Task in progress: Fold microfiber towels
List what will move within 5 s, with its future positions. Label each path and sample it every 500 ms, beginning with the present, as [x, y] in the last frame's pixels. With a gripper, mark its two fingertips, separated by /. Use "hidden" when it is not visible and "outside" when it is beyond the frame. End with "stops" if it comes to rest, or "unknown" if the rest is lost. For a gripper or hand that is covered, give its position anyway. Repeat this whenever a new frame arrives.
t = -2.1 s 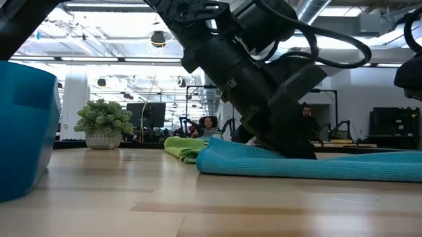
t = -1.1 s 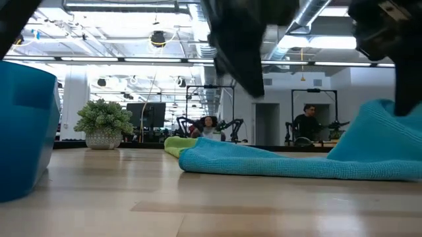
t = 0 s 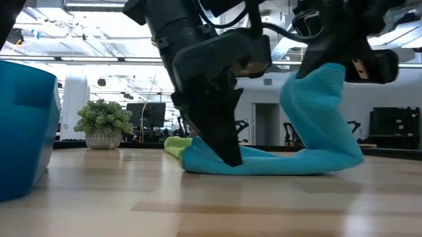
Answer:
blue microfiber towel: [290, 137] [277, 130] [267, 129] [262, 136] [257, 141] [252, 143] [251, 155] [251, 155] [244, 155] [241, 155] [241, 155]
robot's left gripper: [237, 166]/[237, 166] [241, 144]/[241, 144] [197, 105]/[197, 105] [139, 63]/[139, 63] [157, 42]/[157, 42] [163, 38]/[163, 38] [188, 47]/[188, 47] [222, 119]/[222, 119] [206, 151]/[206, 151] [170, 118]/[174, 113] [172, 141]/[202, 122]
robot's right gripper: [301, 79]/[302, 81] [280, 69]/[282, 71] [267, 63]/[268, 66] [266, 68]/[268, 71] [237, 92]/[240, 96] [221, 90]/[230, 105] [239, 68]/[254, 91] [285, 129]/[307, 147] [292, 152]/[316, 166] stops

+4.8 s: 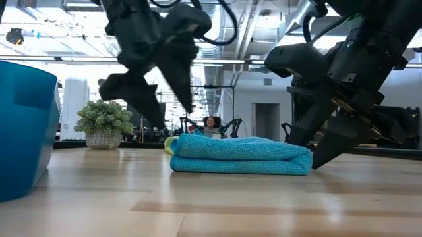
blue microfiber towel: [241, 155] [241, 155] [241, 155] [227, 136] [155, 45] [8, 25] hidden hidden hidden hidden hidden
robot's left gripper: [164, 128]/[189, 113] [176, 146]/[208, 126] [193, 175]/[223, 155] [212, 143]/[213, 142] [134, 10]/[134, 9] outside outside outside outside outside outside
robot's right gripper: [290, 154]/[313, 166] [290, 153]/[313, 165] [287, 152]/[309, 164] [309, 101]/[325, 113] [325, 64]/[335, 73] [319, 71]/[329, 80] [315, 72]/[325, 80] stops

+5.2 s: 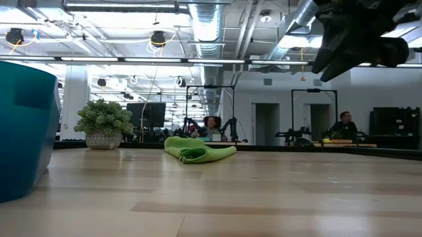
green microfiber towel: [196, 150] [196, 150] [196, 150] [196, 150] [196, 150] [196, 150] [195, 145] [195, 139] [194, 134] [192, 135] [188, 136]
robot's left gripper: outside [129, 69]/[140, 59] [197, 121]/[210, 118] [200, 138]/[214, 140] [194, 143]/[208, 146] [192, 149]/[202, 151] [202, 142]/[202, 142] [202, 108]/[202, 109] [189, 81]/[189, 81] [168, 65]/[168, 65] [155, 59]/[155, 59]
robot's right gripper: [314, 72]/[323, 80] [306, 79]/[315, 86] [323, 95]/[331, 99] [337, 98]/[345, 100] [337, 98]/[345, 100] [338, 98]/[345, 100] [338, 98]/[345, 100] [330, 93]/[336, 95] [289, 82]/[289, 82] [239, 110]/[234, 107] [184, 126]/[186, 126]

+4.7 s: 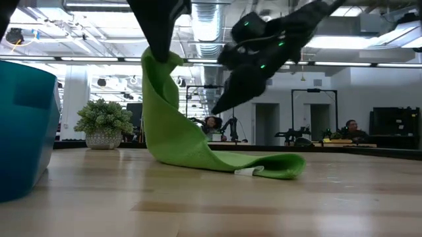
green microfiber towel: [191, 136] [186, 136] [183, 136] [182, 136] [187, 125] [201, 87] [215, 48] [237, 87] [258, 121] [260, 128] [261, 128]
robot's left gripper: [161, 62]/[161, 62] [148, 58]/[148, 58] [145, 57]/[145, 57] [149, 58]/[149, 58] [158, 40]/[158, 40] outside outside [187, 32]/[187, 32] [201, 49]/[201, 49] stops
robot's right gripper: [216, 114]/[214, 114] [168, 124]/[172, 124] [162, 128]/[163, 127] [159, 156]/[162, 153] [171, 124]/[171, 125] [211, 72]/[211, 72] [255, 21]/[255, 21] [287, 65]/[288, 66] [334, 117]/[333, 120] [352, 115]/[338, 122] [349, 153]/[336, 152]

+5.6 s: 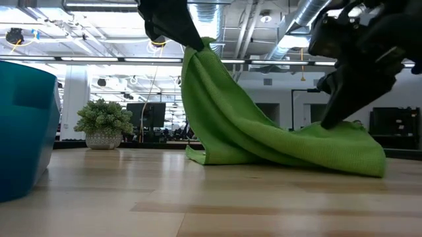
green microfiber towel: [261, 127] [249, 106] [240, 87] [244, 89] [257, 111] [256, 129] [245, 138] [242, 140] [242, 143] [243, 148] [244, 151]
robot's left gripper: [201, 48]/[201, 48] [209, 17]/[209, 17] [205, 28]/[205, 28] [202, 38]/[202, 38] [192, 70]/[192, 70] [187, 96]/[187, 96] [185, 111]/[186, 111] [190, 112]/[190, 112] [189, 122]/[189, 122] [192, 129]/[192, 129] [184, 127]/[189, 130]
robot's right gripper: [327, 127]/[326, 127] [306, 56]/[306, 56] [289, 32]/[289, 32] [296, 35]/[296, 35] [327, 59]/[327, 59] [314, 98]/[314, 98] [289, 116]/[289, 116] [289, 117]/[289, 117] [290, 126]/[290, 126] [288, 139]/[290, 138] [284, 136]/[292, 133]

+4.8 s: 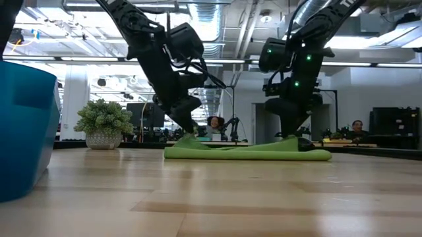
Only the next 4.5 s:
green microfiber towel: [244, 151] [244, 151] [244, 151] [245, 152] [260, 153] [266, 153] [270, 153] [273, 151] [275, 141] [270, 140]
robot's left gripper: [189, 130]/[192, 132] [204, 115]/[208, 114] [198, 124]/[199, 126] [197, 126]/[197, 126] [194, 123]/[193, 126] [200, 147]/[198, 153] [196, 159]/[194, 165] [192, 159]/[192, 159] [218, 121]/[218, 121] [214, 126]/[214, 126]
robot's right gripper: [285, 139]/[290, 137] [283, 120]/[289, 121] [315, 136]/[315, 137] [332, 165]/[330, 165] [358, 156]/[351, 157] [361, 144]/[344, 141] [360, 175]/[345, 168] [362, 155]/[361, 155] [350, 132]/[350, 132] [327, 127]/[328, 127]

